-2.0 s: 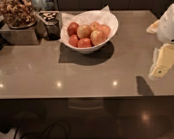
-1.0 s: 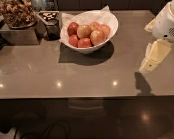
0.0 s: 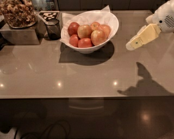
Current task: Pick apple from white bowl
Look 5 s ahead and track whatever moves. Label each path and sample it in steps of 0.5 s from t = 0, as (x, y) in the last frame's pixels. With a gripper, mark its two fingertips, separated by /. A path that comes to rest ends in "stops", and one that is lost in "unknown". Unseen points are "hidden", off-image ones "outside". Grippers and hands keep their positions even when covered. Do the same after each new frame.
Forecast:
robot gripper: (128, 48)/(146, 20) (121, 48)/(142, 22) (107, 45)/(129, 21) (98, 43)/(119, 21) (100, 40)/(115, 23) (96, 39)/(112, 22) (86, 37)/(104, 20) (82, 35)/(100, 18) (84, 35)/(100, 21) (89, 38)/(105, 24) (91, 42)/(107, 27)

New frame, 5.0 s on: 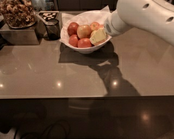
large yellow-red apple: (98, 37) (98, 37) (98, 37) (98, 37) (98, 37) (98, 37) (98, 37) (98, 38) (96, 39) (95, 39) (94, 39)
dark red apple: (73, 29) (73, 29) (73, 29) (73, 29) (73, 29) (73, 29) (73, 29) (72, 27) (70, 26) (69, 24) (70, 23)
red apple: (74, 41) (74, 41) (74, 41) (74, 41) (74, 41) (74, 41) (74, 41) (73, 39) (71, 37) (69, 35) (68, 34)
red apple: (85, 44) (85, 44) (85, 44) (85, 44) (85, 44) (85, 44) (85, 44) (84, 44) (82, 44) (80, 44) (78, 43)
robot gripper: (91, 42)/(107, 27) (89, 37)/(107, 23) (88, 35)/(106, 21) (86, 38)/(104, 23) (82, 40)/(101, 24) (81, 42)/(99, 25) (78, 44)/(97, 28) (79, 45)/(98, 31) (80, 46)/(98, 32) (81, 46)/(99, 33) (82, 46)/(99, 33)

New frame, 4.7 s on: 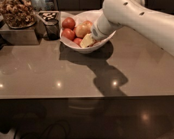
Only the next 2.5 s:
large yellow-red apple: (94, 39) (94, 39) (94, 39) (96, 36) (103, 32) (109, 31)
dark red apple: (69, 24) (71, 22) (72, 22) (73, 23) (74, 23) (74, 23)
robot gripper: (81, 46)/(100, 33) (82, 46)/(99, 34) (84, 44)/(99, 33) (87, 39)/(101, 30) (95, 33)/(109, 26) (101, 31)/(115, 24)

